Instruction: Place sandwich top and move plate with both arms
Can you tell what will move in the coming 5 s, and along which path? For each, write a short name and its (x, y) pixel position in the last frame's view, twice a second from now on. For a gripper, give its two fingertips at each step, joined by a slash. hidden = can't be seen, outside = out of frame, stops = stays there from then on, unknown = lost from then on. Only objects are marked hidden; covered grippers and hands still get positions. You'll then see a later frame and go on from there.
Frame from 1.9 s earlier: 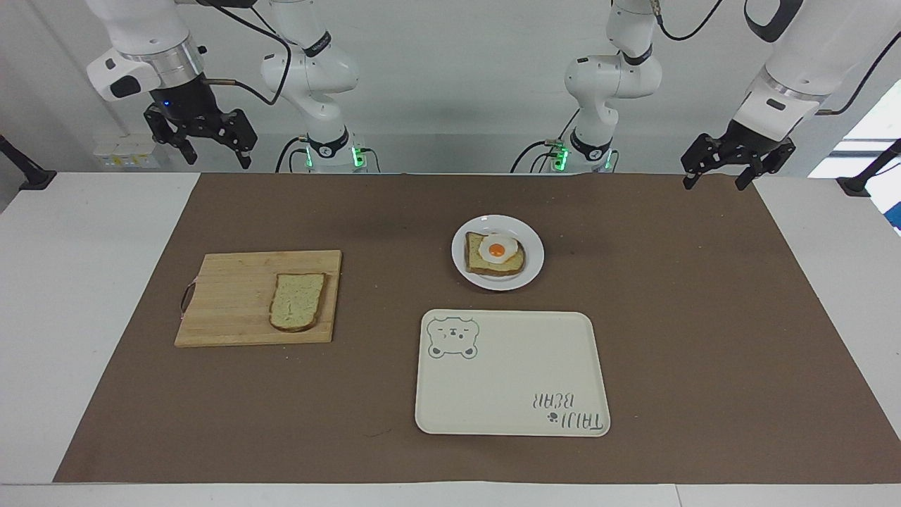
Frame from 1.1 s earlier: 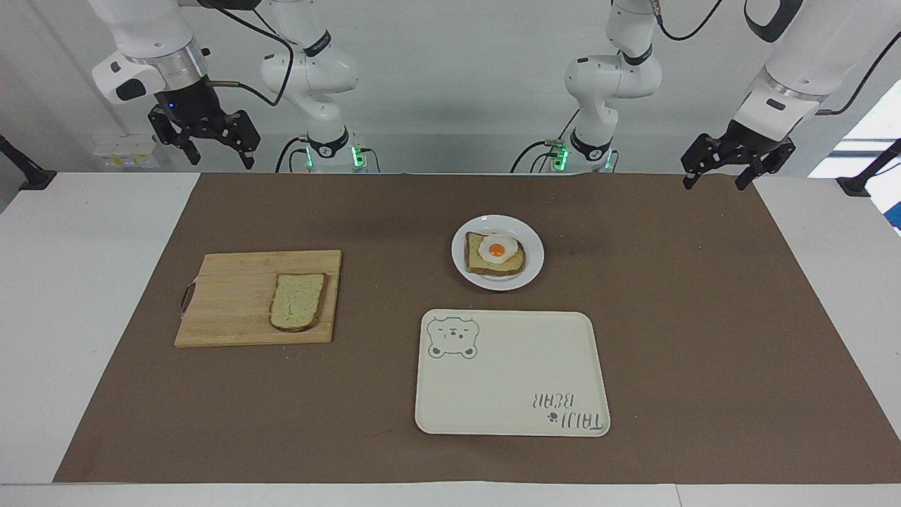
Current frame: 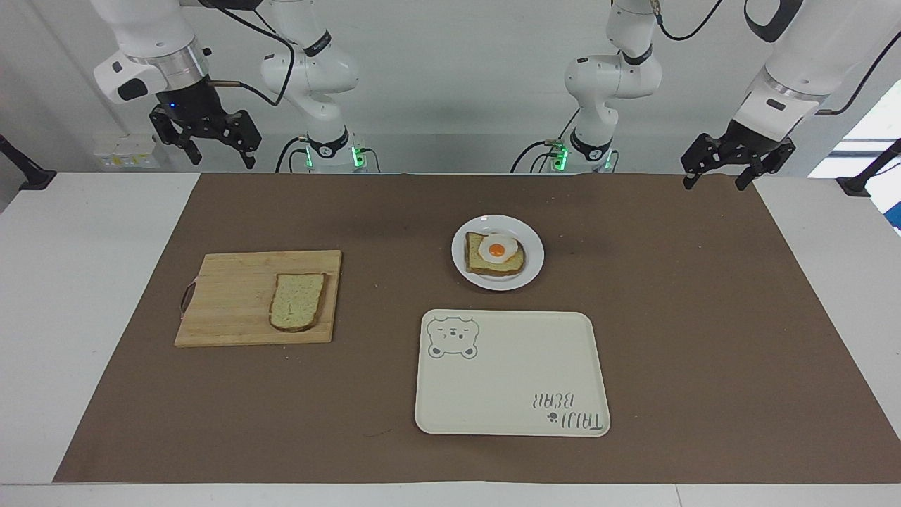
left gripper: (197, 165)/(251, 169) (197, 165)/(251, 169) (197, 165)/(251, 169) (197, 165)/(251, 169) (197, 168)/(251, 172) (202, 199)/(256, 202) (215, 248)/(267, 247) (222, 293)/(272, 289) (236, 318)/(282, 311) (252, 321)/(293, 313) (258, 320)/(295, 313)

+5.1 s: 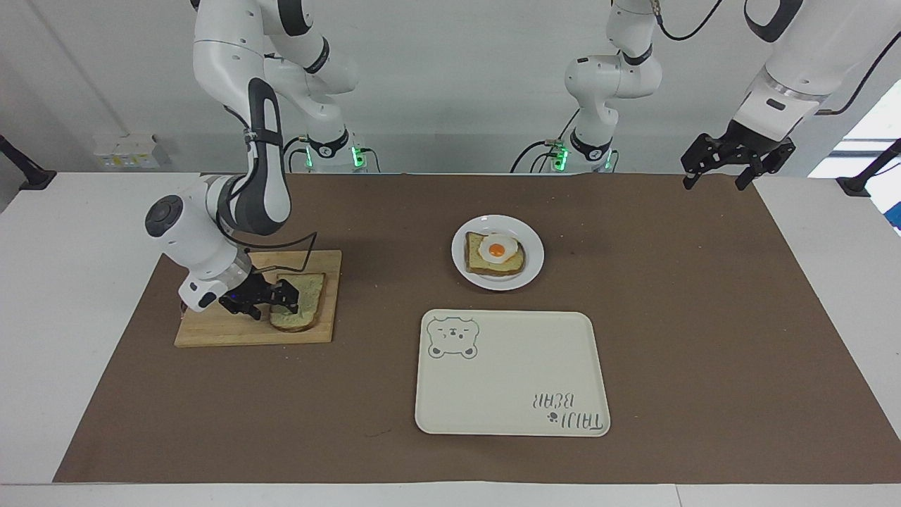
plain bread slice: (297, 301) (297, 301) (298, 301) (301, 300) (307, 291) (343, 270) (423, 247) (469, 233) (496, 235) (501, 240) (502, 244)
left gripper: (259, 320)/(296, 313) (280, 317)/(286, 315) (278, 317)/(283, 314) (279, 316)/(283, 313) (285, 304)/(291, 301) (320, 282)/(326, 278) (399, 260)/(405, 256) (451, 244)/(455, 240) (481, 245)/(486, 241) (488, 250)/(493, 246) (488, 254)/(494, 250)

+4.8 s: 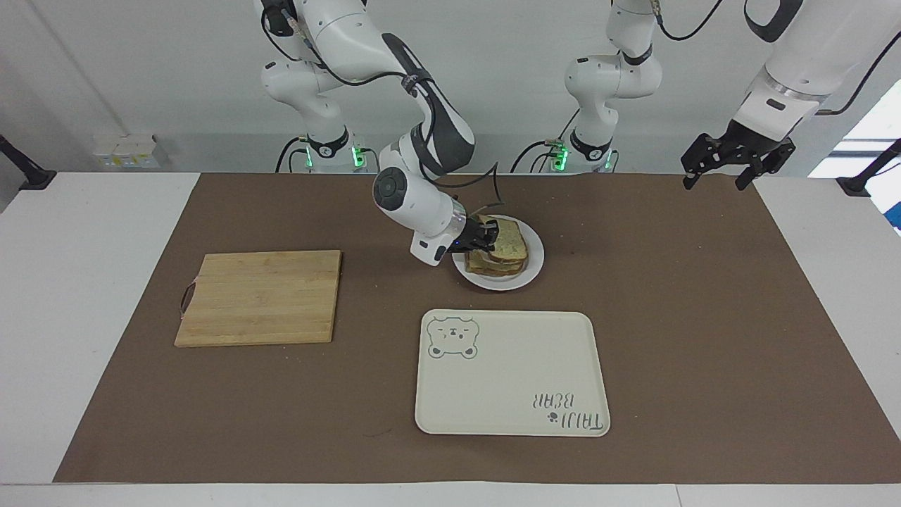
left gripper: (489, 252)/(494, 248) (487, 258)/(493, 254) (476, 266)/(495, 257) (432, 282)/(473, 268) (376, 293)/(424, 283) (326, 281)/(376, 275) (282, 237)/(335, 233) (243, 202)/(297, 200) (214, 183)/(268, 183) (202, 163)/(258, 163) (197, 147)/(255, 146)

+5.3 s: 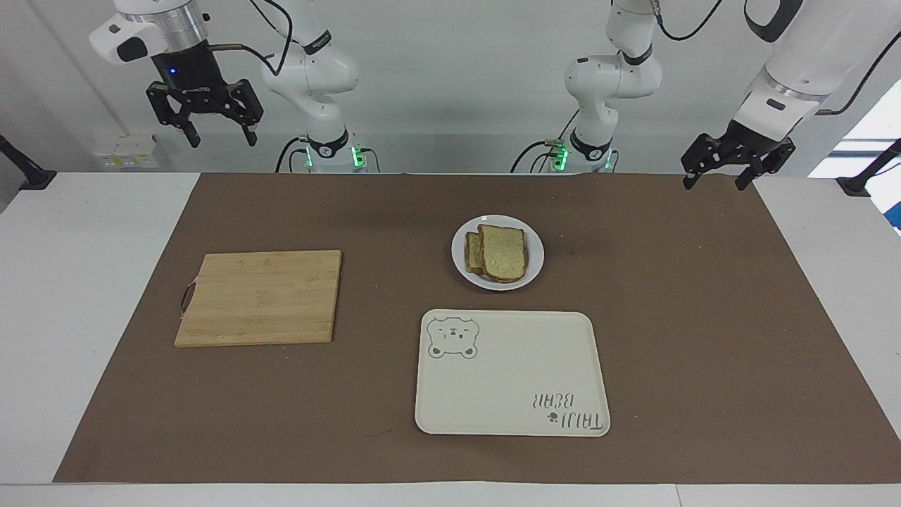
right gripper: (687, 189)/(739, 190) (687, 189)/(739, 190) (687, 189)/(739, 190) (677, 188)/(729, 190) (641, 196)/(685, 203) (603, 217)/(637, 224) (579, 238)/(606, 248) (564, 248)/(587, 260) (548, 250)/(568, 263) (534, 248)/(551, 262) (532, 248)/(548, 261)

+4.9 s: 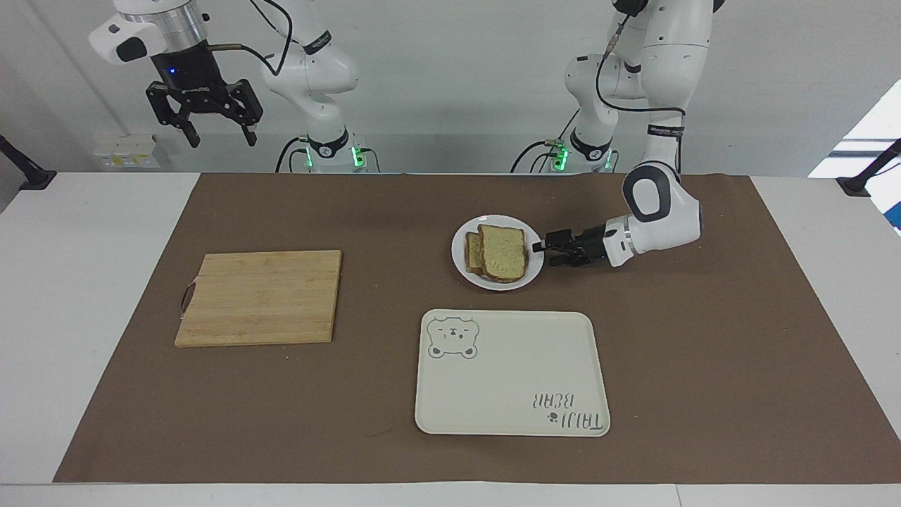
plain bread slice: (503, 254) (503, 254) (503, 254) (497, 255) (494, 256) (509, 259) (519, 257) (523, 263) (535, 289) (530, 329) (524, 355)
white round plate: (497, 252) (497, 252) (497, 252) (493, 252) (494, 252) (508, 255) (518, 254) (519, 261) (528, 285) (523, 324) (517, 350)
bread slice with egg topping: (494, 255) (494, 255) (494, 255) (489, 256) (489, 258) (502, 262) (511, 258) (512, 266) (521, 292) (516, 333) (510, 361)
right gripper: (532, 248)/(549, 262) (530, 248)/(543, 258) (529, 249)/(537, 255) (532, 251)/(536, 255) (533, 251)/(538, 255) (547, 252)/(552, 256) (557, 251)/(561, 255) (560, 257)/(564, 261) (571, 277)/(575, 281) (567, 310)/(571, 314) (559, 332)/(563, 337)

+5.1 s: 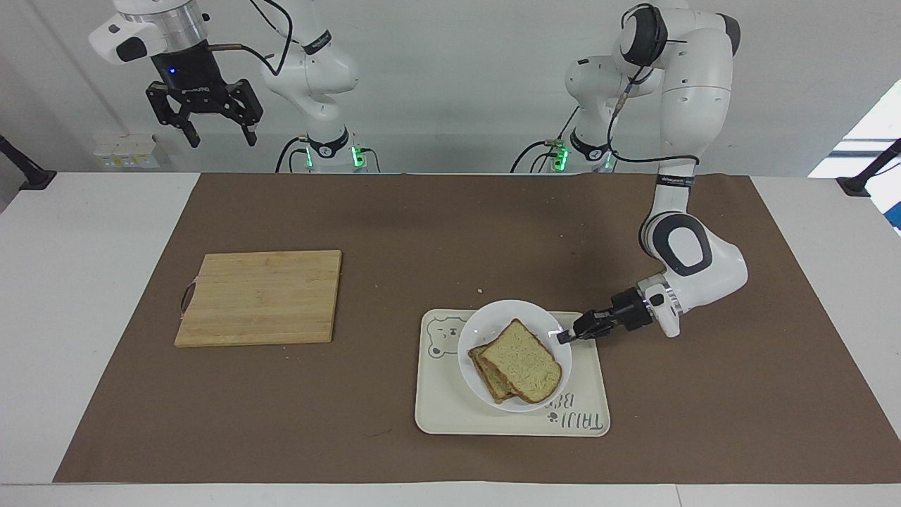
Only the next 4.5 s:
right gripper: (558, 337)/(562, 341) (558, 342)/(562, 346) (557, 343)/(563, 348) (555, 341)/(568, 349) (562, 337)/(579, 349) (591, 314)/(620, 326) (628, 276)/(666, 289) (661, 232)/(707, 245) (683, 175)/(734, 186) (698, 147)/(752, 155)

